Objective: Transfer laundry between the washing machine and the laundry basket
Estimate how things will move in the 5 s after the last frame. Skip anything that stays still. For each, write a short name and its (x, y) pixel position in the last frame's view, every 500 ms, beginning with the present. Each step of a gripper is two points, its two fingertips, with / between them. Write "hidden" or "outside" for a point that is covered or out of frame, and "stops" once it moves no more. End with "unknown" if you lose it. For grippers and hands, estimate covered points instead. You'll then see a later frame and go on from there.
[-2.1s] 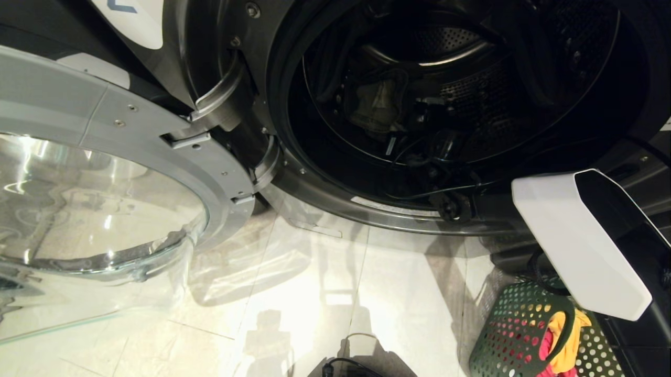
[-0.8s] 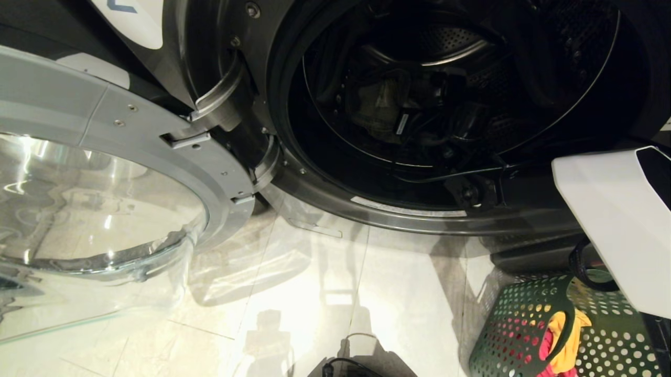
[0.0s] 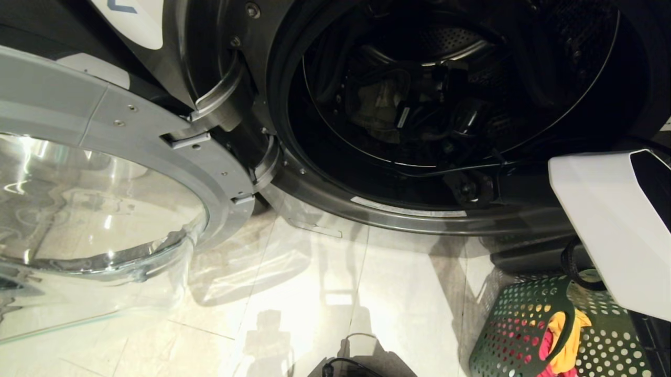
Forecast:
robot's right gripper: (398, 92)/(422, 96) (391, 94)/(427, 100) (388, 97)/(428, 103) (382, 107)/(421, 114) (374, 119)/(412, 123) (373, 122)/(410, 126) (372, 122)/(410, 125) (368, 117)/(405, 119) (369, 107)/(407, 109) (369, 106)/(406, 108) (377, 112)/(413, 114)

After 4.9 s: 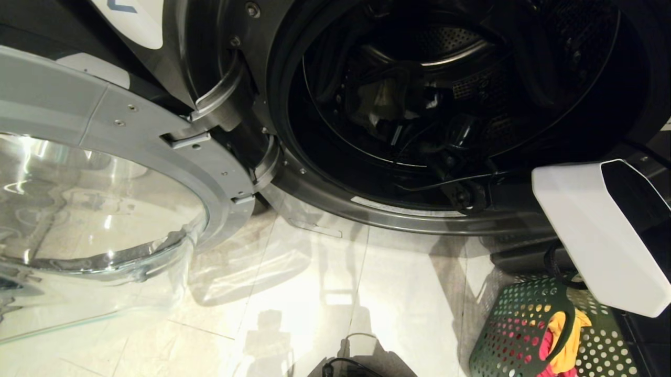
faded denim shorts: (382, 104) (382, 104) (382, 104) (382, 104) (382, 104) (382, 104) (382, 104) (382, 108) (382, 115) (382, 124) (383, 126)
robot's right gripper: (372, 109)/(409, 111) (383, 118)/(420, 119) (384, 117)/(420, 118) (384, 111)/(421, 112) (382, 111)/(419, 111) (381, 110)/(419, 110) (370, 104)/(409, 104) (354, 103)/(395, 101) (349, 102)/(392, 98) (349, 100)/(392, 96) (349, 107)/(391, 102)

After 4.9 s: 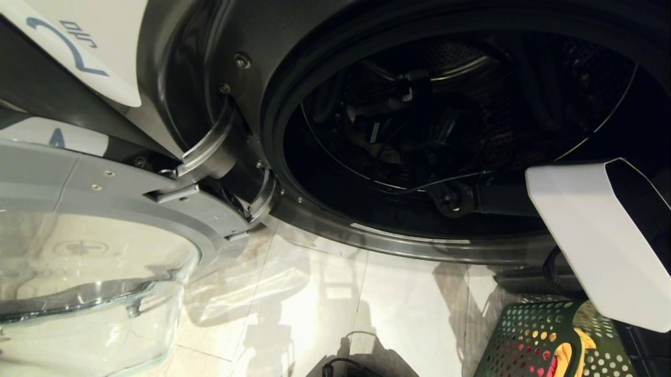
faded denim shorts: (383, 126) (383, 126) (383, 126) (383, 126) (383, 126) (383, 126) (383, 125) (382, 117) (381, 110) (379, 102) (379, 97)
robot's right gripper: (348, 105)/(391, 100) (351, 123)/(391, 118) (359, 128)/(399, 124) (373, 126)/(414, 121) (371, 135)/(411, 130) (370, 139)/(410, 133) (381, 139)/(399, 136) (390, 131)/(394, 131) (390, 104)/(394, 104) (388, 94)/(392, 94) (391, 87)/(395, 87)

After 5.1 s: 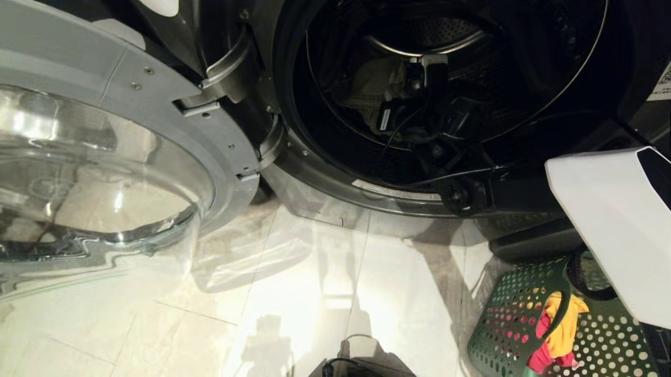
faded denim shorts: (380, 96) (382, 85) (385, 81) (396, 90) (399, 102) (413, 183) (430, 215) (484, 213) (554, 242) (570, 263) (585, 265)
robot's right gripper: (390, 86)/(394, 86) (397, 69)/(402, 69) (404, 62)/(409, 62) (421, 79)/(426, 79) (434, 85)/(439, 85) (451, 156)/(456, 155) (468, 211)/(473, 209) (540, 194)/(546, 192) (627, 223)/(634, 221) (644, 236)/(650, 234) (663, 241)/(670, 238)

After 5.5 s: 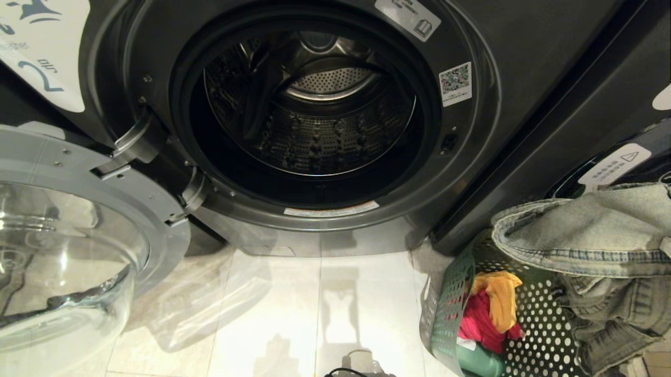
faded denim shorts: (598, 267) (595, 269) (593, 283) (616, 310) (589, 322) (533, 326) (492, 329) stops
robot's right gripper: (669, 237)/outside outside outside outside (669, 310)/outside (637, 311)/outside (583, 270)/(643, 260) (571, 255)/(635, 242) (604, 324)/outside outside outside

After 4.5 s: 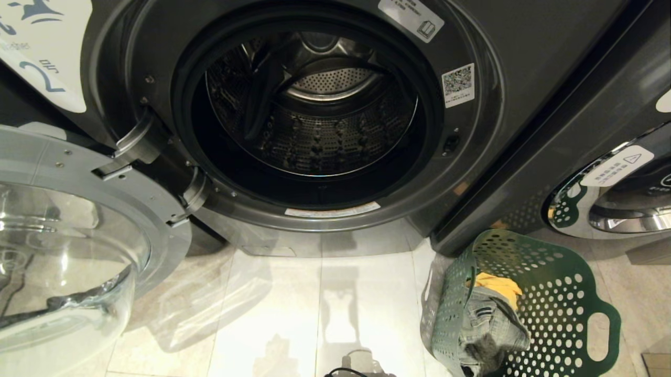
faded denim shorts: (492, 331) (492, 331) (492, 331) (490, 335) (488, 339) (486, 343) (483, 348) (481, 352) stops

